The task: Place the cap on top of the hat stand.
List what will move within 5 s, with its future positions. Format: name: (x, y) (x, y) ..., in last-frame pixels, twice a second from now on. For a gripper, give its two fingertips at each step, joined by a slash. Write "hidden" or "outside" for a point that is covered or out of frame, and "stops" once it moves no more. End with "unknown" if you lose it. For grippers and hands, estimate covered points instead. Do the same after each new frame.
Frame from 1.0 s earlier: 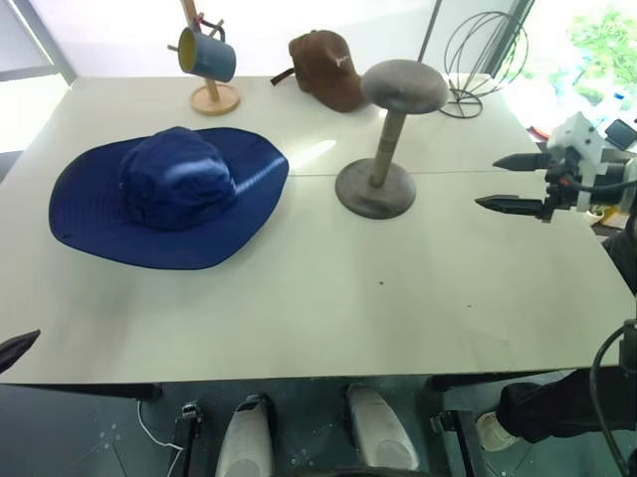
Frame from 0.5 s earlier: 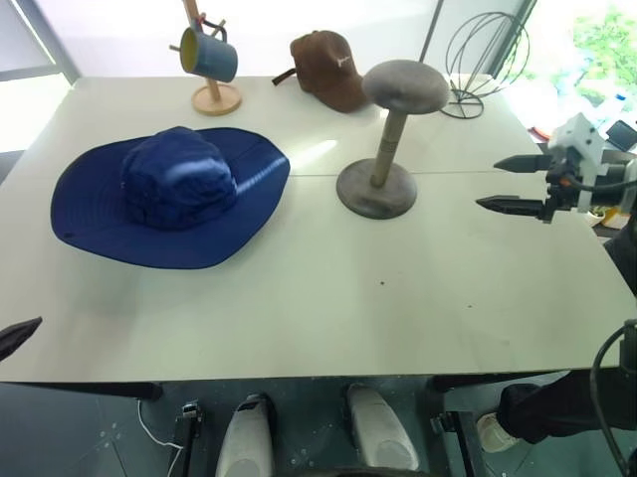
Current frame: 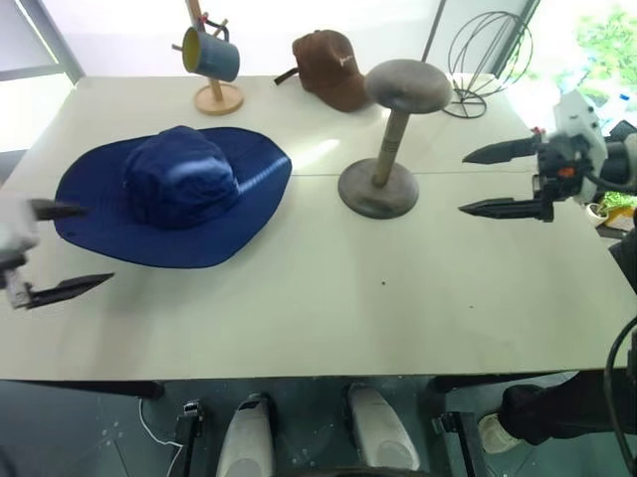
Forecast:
blue wide-brimmed hat: (172, 196) (172, 196) (184, 193) (197, 186) (227, 131) (273, 65) (396, 48) (415, 130) (422, 135) (417, 134) (413, 133)
left gripper: (90, 211)/(115, 273) (147, 226)/(149, 285) (183, 230)/(169, 268) (171, 217)/(167, 231) (202, 162)/(204, 167) (275, 32)/(277, 36) (374, 28)/(376, 33) (355, 156)/(354, 161) (355, 173)/(354, 177) (340, 161)/(336, 175) (304, 150)/(292, 202)
right gripper: (462, 160)/(458, 208) (455, 179)/(454, 235) (455, 173)/(449, 230) (455, 164)/(448, 222) (477, 150)/(464, 208) (502, 155)/(483, 211) (557, 157)/(527, 206) (591, 174)/(554, 216) (593, 171)/(555, 213) outside outside

